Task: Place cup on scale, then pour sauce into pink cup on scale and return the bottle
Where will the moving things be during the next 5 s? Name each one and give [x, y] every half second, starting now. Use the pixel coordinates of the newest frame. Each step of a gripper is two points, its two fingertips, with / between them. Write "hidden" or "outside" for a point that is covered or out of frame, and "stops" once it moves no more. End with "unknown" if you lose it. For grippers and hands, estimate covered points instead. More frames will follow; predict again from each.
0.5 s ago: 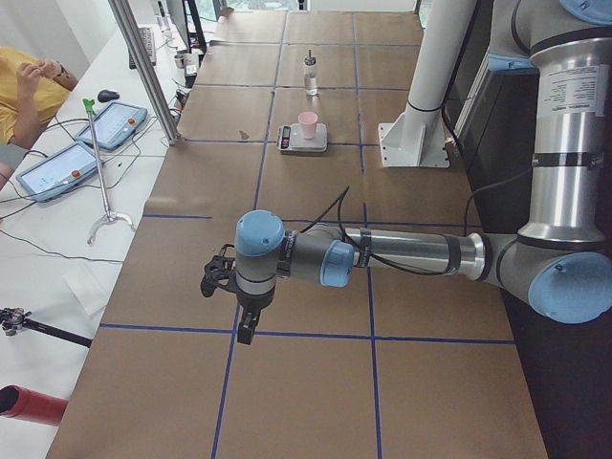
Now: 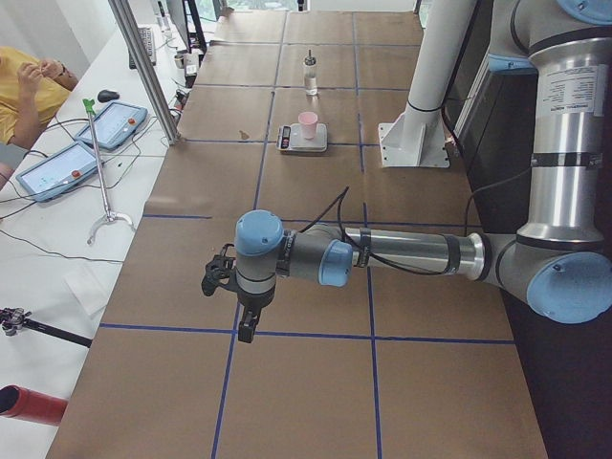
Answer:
robot's left gripper: [249, 337]/[260, 304] [257, 333]/[266, 300] [260, 328]/[269, 295] [259, 327]/[268, 294] [256, 325]/[266, 292] [256, 325]/[266, 292] [256, 324]/[266, 292] [256, 324]/[265, 291] [253, 322]/[264, 289] [259, 315]/[268, 282] [260, 315]/[269, 282]

